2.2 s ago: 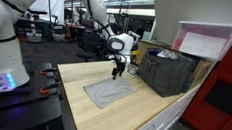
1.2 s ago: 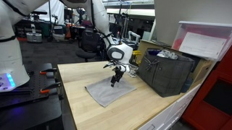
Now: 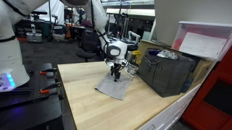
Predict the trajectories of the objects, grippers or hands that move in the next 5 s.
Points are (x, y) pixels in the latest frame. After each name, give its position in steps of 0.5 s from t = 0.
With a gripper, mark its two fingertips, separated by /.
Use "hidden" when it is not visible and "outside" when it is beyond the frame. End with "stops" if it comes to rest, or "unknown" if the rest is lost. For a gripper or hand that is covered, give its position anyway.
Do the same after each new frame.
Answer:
gripper: (115, 81)/(112, 76) (115, 80)/(109, 75) (116, 74)/(112, 68) (113, 84)/(113, 79) (110, 87)/(112, 82) (112, 87)/(112, 82) (116, 88)/(112, 83) (116, 88)/(113, 85) (116, 87)/(116, 87) (119, 86)/(119, 86) (123, 82)/(121, 82)

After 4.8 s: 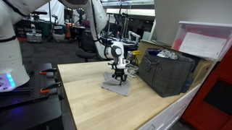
grey towel: (117, 83) (117, 83) (117, 83) (117, 83) (117, 83) (114, 81) (108, 79) stops
gripper: (120, 85)/(120, 85) (123, 73)/(118, 72) (115, 68)/(110, 63) (111, 75)/(107, 71) (110, 74)/(109, 72) (104, 70)/(104, 70) (98, 65)/(97, 63) (107, 63)/(103, 58) (114, 73)/(110, 66) (118, 85)/(112, 78) (118, 92)/(112, 84)

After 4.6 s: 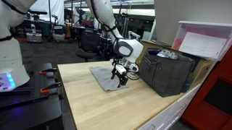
grey towel: (108, 79) (108, 79) (108, 79) (108, 79) (108, 79) (107, 78) (107, 77) (107, 75) (106, 73) (106, 72) (105, 71)
gripper: (118, 87)/(112, 80) (118, 92)/(112, 84) (120, 90)/(115, 82) (118, 91)/(114, 82) (116, 90)/(113, 82) (115, 86)/(114, 83) (117, 82)/(117, 82) (115, 75)/(115, 75) (113, 70)/(113, 69) (109, 65)/(109, 65) (106, 62)/(106, 62)

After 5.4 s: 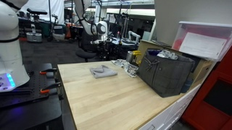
gripper: (104, 60)/(102, 60) (108, 60)/(103, 59) (108, 69)/(103, 66) (105, 70)/(99, 66) (104, 73)/(98, 69) (103, 72)/(100, 70) (102, 71)/(101, 70) (98, 66)/(97, 65) (92, 61)/(90, 59) (97, 60)/(91, 56) (107, 66)/(101, 59)

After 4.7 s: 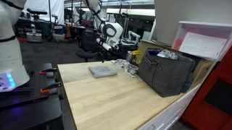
gripper: (102, 62)/(96, 57) (108, 68)/(103, 62) (108, 75)/(104, 68) (105, 79)/(101, 72) (100, 79)/(97, 72) (97, 77)/(95, 72) (95, 74)/(95, 73) (96, 67)/(96, 67) (97, 60)/(97, 60) (97, 59)/(98, 59) (98, 65)/(98, 65)

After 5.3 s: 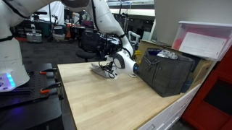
grey towel: (103, 70) (105, 70) (107, 67) (107, 69) (108, 70) stops
gripper: (101, 68)/(102, 68) (107, 64)/(108, 64) (111, 59)/(111, 59) (112, 62)/(112, 62) (114, 67)/(114, 68) (116, 70)/(117, 71) (121, 69)/(127, 70) (118, 63)/(125, 63) (111, 65)/(115, 63) (111, 67)/(111, 65) (112, 64)/(109, 62)

